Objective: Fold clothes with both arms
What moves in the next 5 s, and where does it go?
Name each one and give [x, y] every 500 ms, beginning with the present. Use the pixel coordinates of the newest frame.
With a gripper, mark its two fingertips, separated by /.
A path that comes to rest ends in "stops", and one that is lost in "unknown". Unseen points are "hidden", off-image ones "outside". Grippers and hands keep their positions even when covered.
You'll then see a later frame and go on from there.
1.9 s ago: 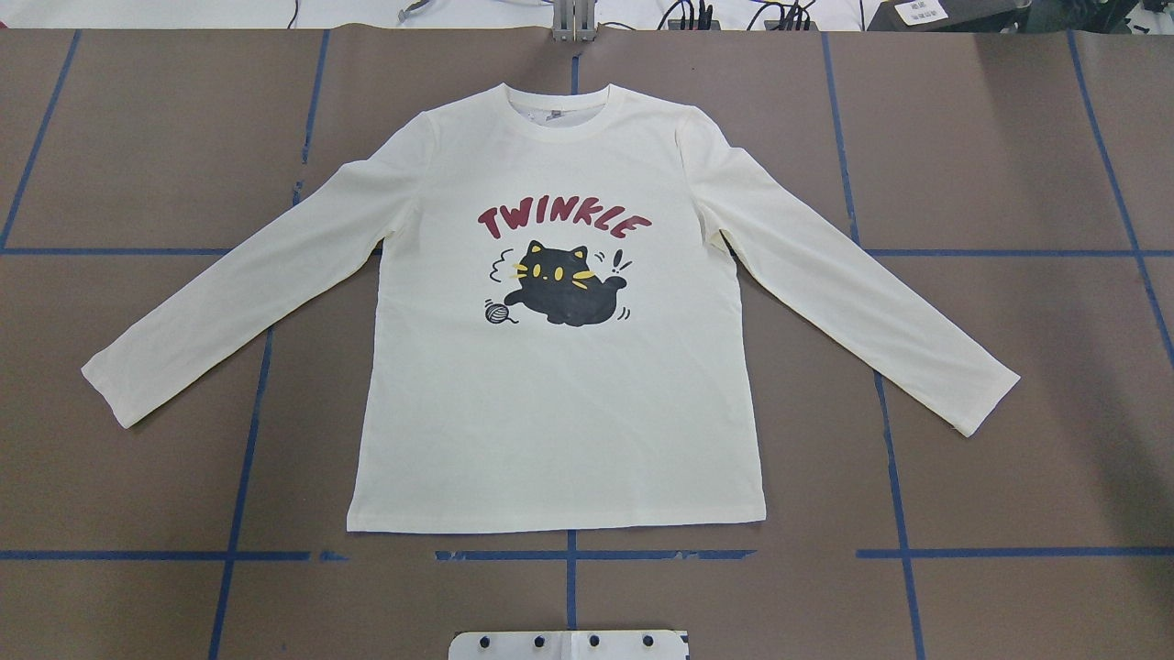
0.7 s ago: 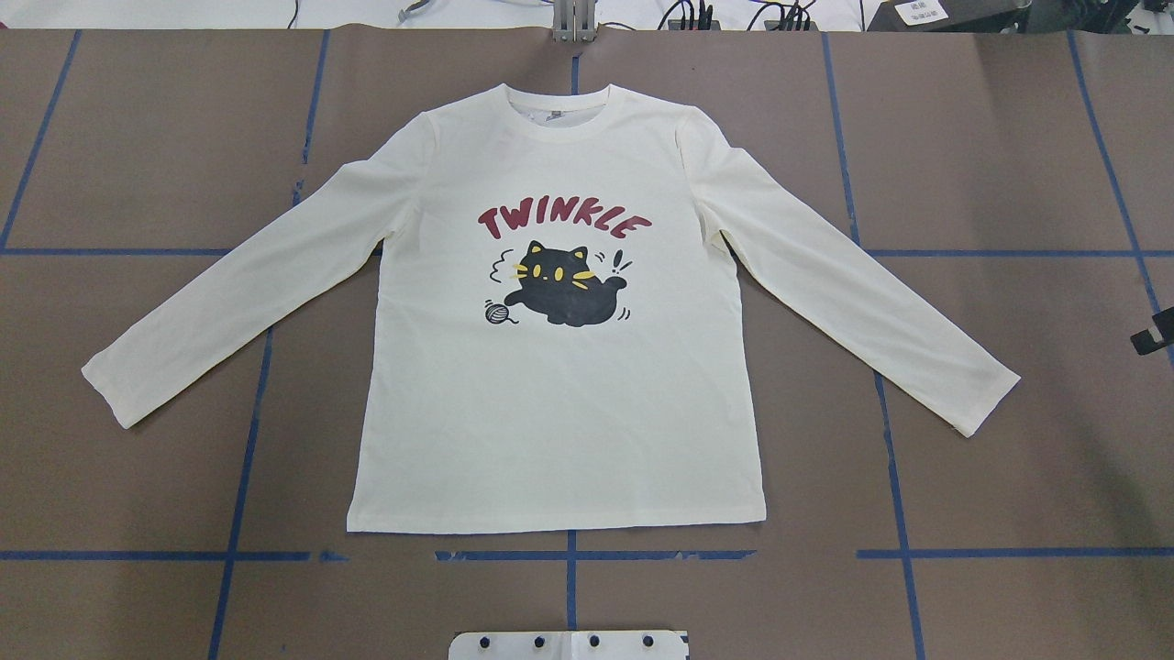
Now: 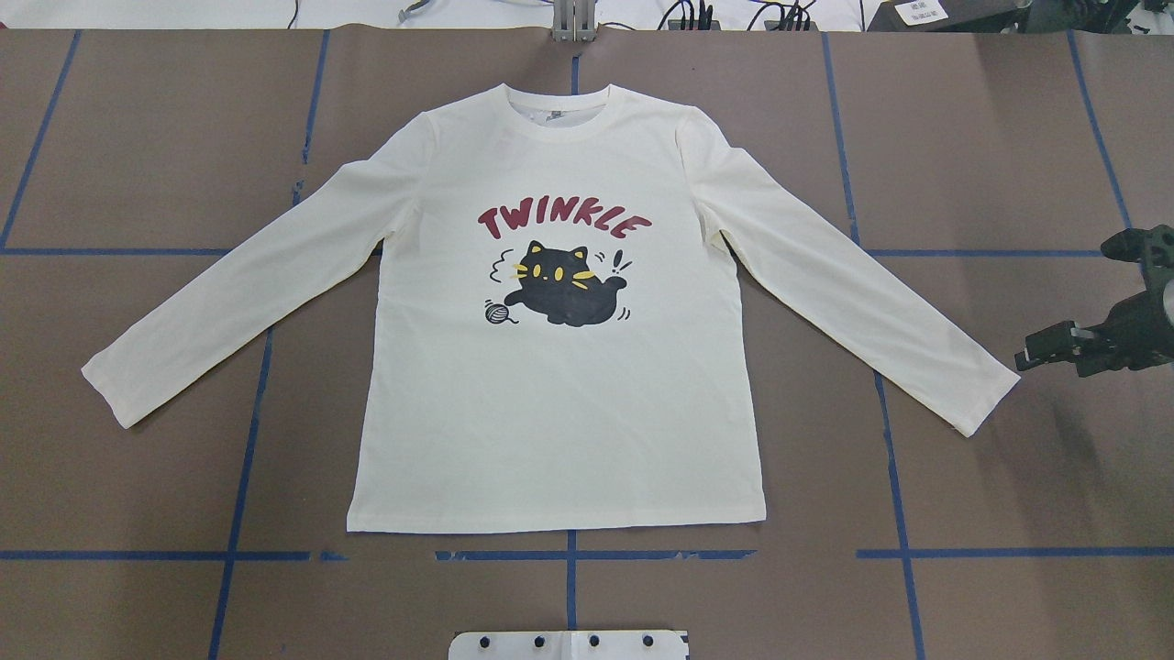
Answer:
white long-sleeved shirt: [558, 310] [558, 310] [558, 310] [558, 310] [543, 313] [529, 316] [514, 319] stops
robot's left gripper: outside outside outside outside outside outside outside outside outside [35, 348]/[98, 349] [71, 370]/[119, 372]
robot's right gripper: [1021, 365]/[1080, 370] [986, 375]/[1040, 381] [971, 371]/[1021, 376] [991, 380]/[1016, 383] [989, 374]/[989, 374] [796, 290]/[797, 290] [496, 232]/[497, 233] [339, 255]/[361, 264] [364, 236]/[434, 273] [591, 239]/[653, 278] [654, 240]/[716, 276]

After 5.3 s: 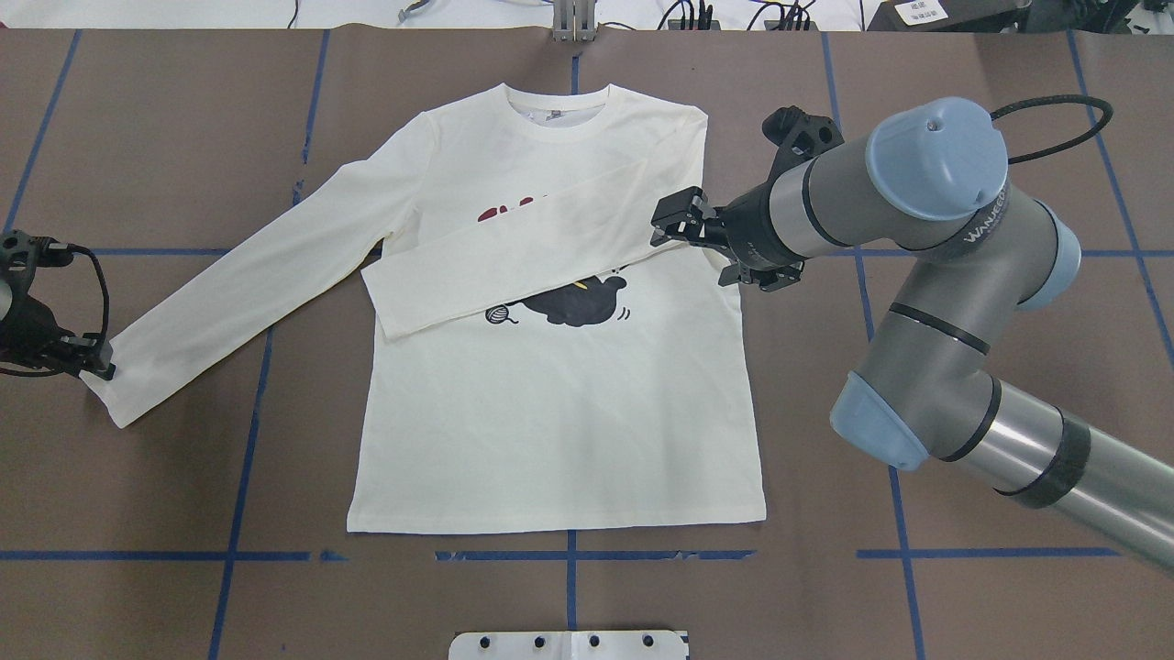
white long-sleeved shirt: [514, 319] [521, 319] [533, 321] [552, 325] stops
robot's left gripper: [87, 375]/[115, 375] [124, 359]/[125, 359] [335, 296]/[337, 295] [645, 265]/[647, 264] [678, 289]/[708, 275] [511, 268]/[563, 246] [436, 272]/[488, 255] [430, 278]/[482, 262] [429, 279]/[482, 262] [430, 279]/[482, 262] [430, 351]/[484, 328]
robot's right gripper: [655, 240]/[717, 277] [658, 240]/[720, 276] [782, 236]/[844, 268] [961, 242]/[1024, 256] [982, 251]/[1046, 263] [852, 313]/[915, 332] [723, 435]/[786, 465] [708, 490]/[767, 518] [742, 500]/[769, 513] [766, 508]/[766, 509] [759, 506]/[759, 506]

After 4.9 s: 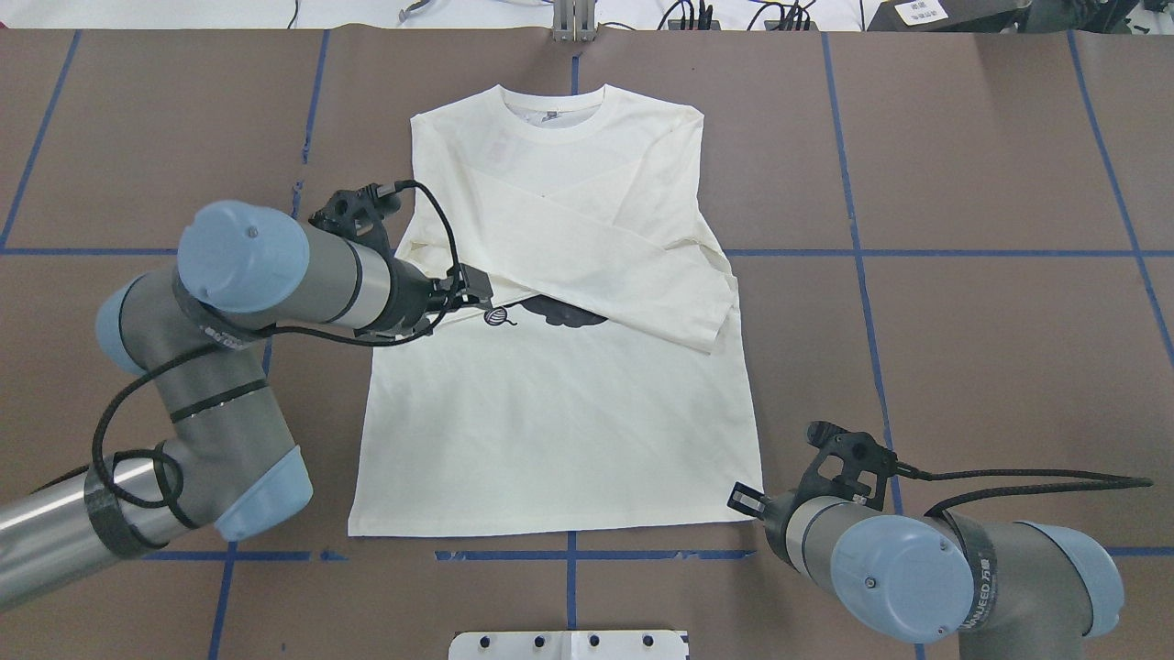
white long-sleeved shirt: [558, 326] [558, 326] [558, 326] [558, 326] [558, 326] [558, 327] [560, 335] [571, 361] [581, 387] [582, 354] [581, 307]
robot's left gripper: [432, 332]/[486, 309] [396, 457]/[451, 433] [369, 511]/[415, 491] [347, 523]/[392, 504] [333, 536]/[377, 518] [336, 545]/[373, 530] [355, 541]/[362, 538] [365, 538]/[366, 538] [369, 591]/[370, 590] [380, 549]/[381, 549] [411, 342]/[412, 341]
robot's right gripper: [760, 507]/[760, 507] [757, 506]/[757, 506] [757, 507]/[757, 507] [757, 508]/[757, 508] [758, 508]/[758, 508] [759, 507]/[760, 508] [762, 507]/[762, 507] [767, 507]/[767, 507] [806, 558]/[806, 558] [811, 509]/[812, 509] [760, 319]/[760, 320]

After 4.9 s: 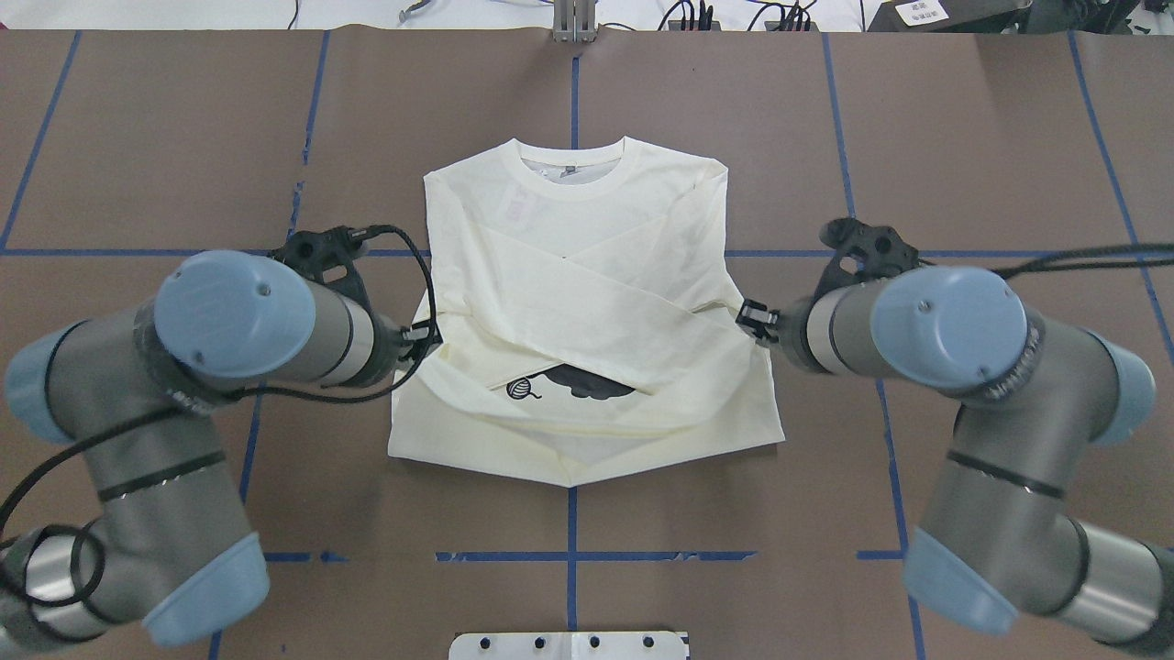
white long-sleeved shirt: [581, 312] [581, 277] [579, 258] [576, 242] [576, 242] [576, 242] [576, 242] [576, 242] [576, 242] [576, 242] [624, 277]
robot's left gripper: [410, 367]/[411, 367] [406, 238]/[406, 238] [395, 179]/[395, 179] [393, 167]/[401, 164] [377, 165]/[407, 153] [386, 171]/[415, 160] stops
robot's right gripper: [763, 346]/[763, 346] [757, 210]/[757, 210] [740, 158]/[740, 158] [734, 149]/[741, 152] [717, 171]/[752, 186] [711, 242]/[756, 267] [725, 292]/[771, 320] [735, 293]/[779, 321] [737, 305]/[777, 332] [754, 322]/[767, 331] [792, 354]/[793, 355]

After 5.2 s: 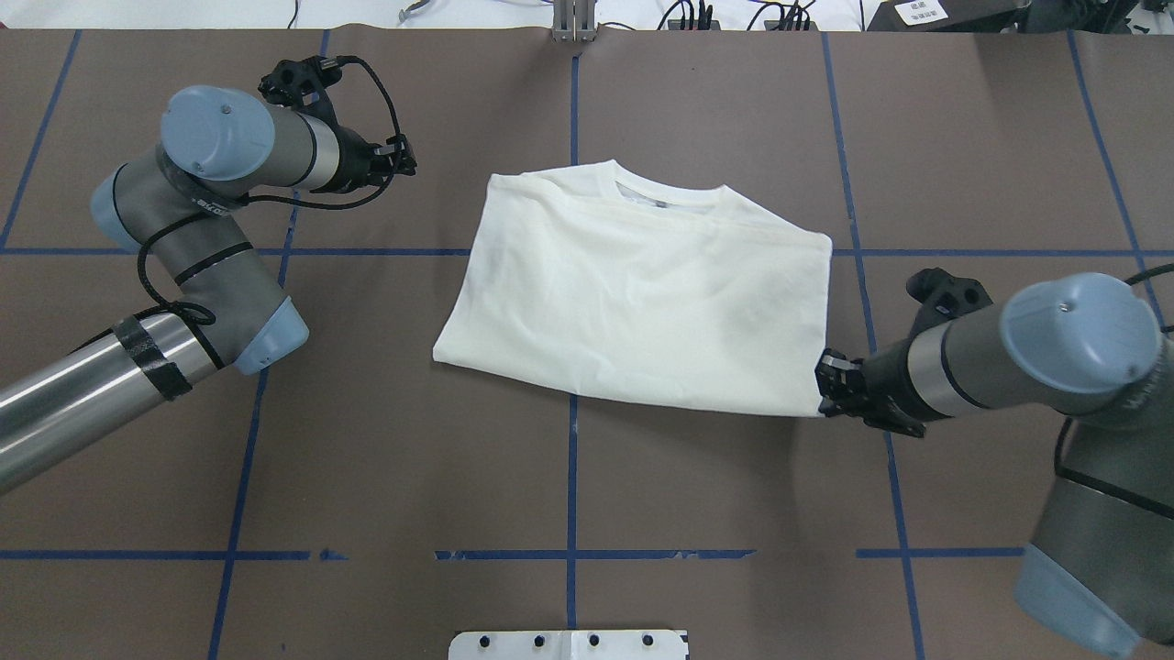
white long-sleeved shirt: [644, 292] [705, 419] [745, 500] [745, 500] [745, 500] [745, 500] [743, 499] [701, 440] [623, 330] [616, 324] [609, 319]
robot's left gripper: [385, 179]/[414, 169] [408, 196]/[437, 185] [452, 271]/[484, 252] [516, 406]/[549, 381] [532, 452]/[564, 428] [534, 445]/[562, 424] [540, 424]/[546, 420] [508, 319]/[510, 318] [499, 161]/[501, 159] [475, 153]/[501, 135] [458, 175]/[486, 156]
robot's right gripper: [824, 412]/[825, 413] [865, 651]/[867, 652] [835, 635]/[893, 658] [826, 383]/[896, 433] [834, 334]/[901, 381] [837, 334]/[903, 380] [833, 332]/[899, 378] [821, 321]/[886, 367] [755, 309]/[821, 353] [725, 326]/[791, 366] [696, 378]/[757, 410]

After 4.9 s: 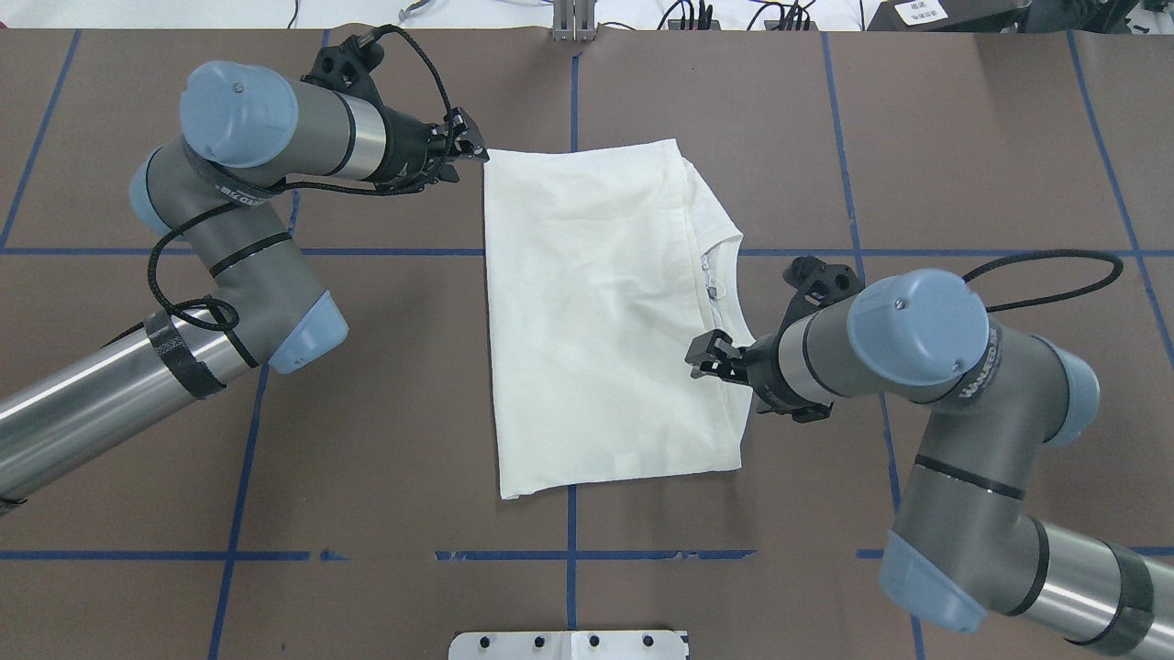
robot's left gripper: [459, 174]/[487, 155] [461, 187]/[488, 169] [461, 190]/[489, 172] [461, 192]/[489, 174] [461, 192]/[489, 174] [458, 195]/[485, 177] [460, 277]/[488, 254] [488, 450]/[520, 425] [484, 478]/[516, 454] [492, 479]/[510, 467] [487, 477]/[489, 475]
robot's right gripper: [696, 372]/[757, 404] [707, 407]/[763, 432] [714, 420]/[759, 439] [715, 427]/[758, 445] [718, 434]/[752, 448] [727, 441]/[729, 442] [718, 441]/[720, 442] stops

